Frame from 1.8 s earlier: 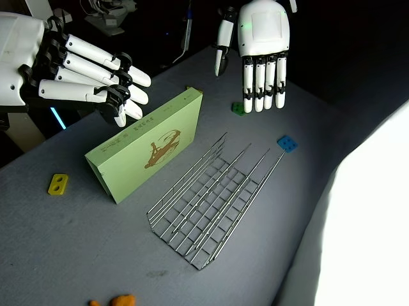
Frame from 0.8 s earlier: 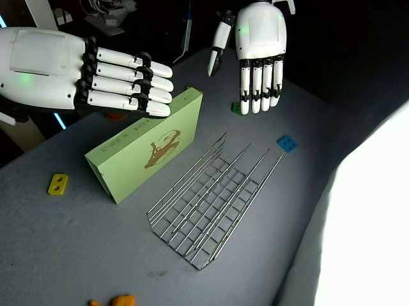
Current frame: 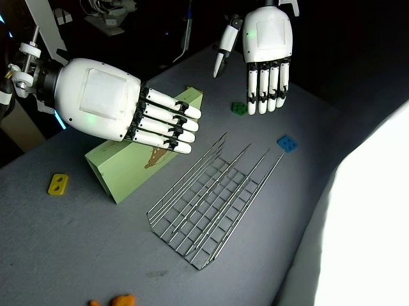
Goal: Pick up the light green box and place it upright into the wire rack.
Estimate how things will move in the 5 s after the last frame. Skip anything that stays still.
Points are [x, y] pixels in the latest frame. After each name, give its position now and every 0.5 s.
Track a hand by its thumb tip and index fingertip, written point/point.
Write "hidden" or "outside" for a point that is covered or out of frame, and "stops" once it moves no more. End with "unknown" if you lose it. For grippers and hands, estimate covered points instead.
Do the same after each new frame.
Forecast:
light green box: [147, 144] [147, 144] [147, 144] [147, 144] [147, 144] [147, 144] [144, 143] [142, 142] [141, 141] [155, 122] [165, 123]
left robot hand: [132, 105]/[200, 115] [134, 112]/[200, 124] [135, 118]/[201, 131] [137, 119]/[203, 133] [137, 119]/[203, 133] [137, 119]/[203, 133] [140, 118]/[190, 131] [142, 118]/[177, 130] [144, 115]/[171, 128] [156, 86]/[187, 102] [166, 76]/[202, 92]

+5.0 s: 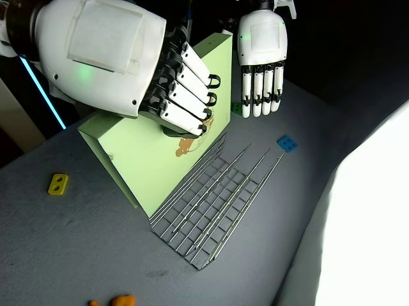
light green box: [165, 123] [179, 146] [181, 144] [189, 154] [192, 164] [200, 163] [205, 165] [211, 167] stops
left robot hand: [166, 76]/[202, 92] [186, 106]/[222, 119] [185, 106]/[219, 120] [197, 121]/[229, 133] [200, 136]/[229, 150] [206, 138]/[235, 152] [202, 139]/[243, 158] [197, 139]/[251, 164] [193, 136]/[259, 164] [187, 130]/[259, 157] [171, 123]/[233, 149]
right robot hand: [215, 79]/[246, 117] [222, 79]/[249, 117] stops

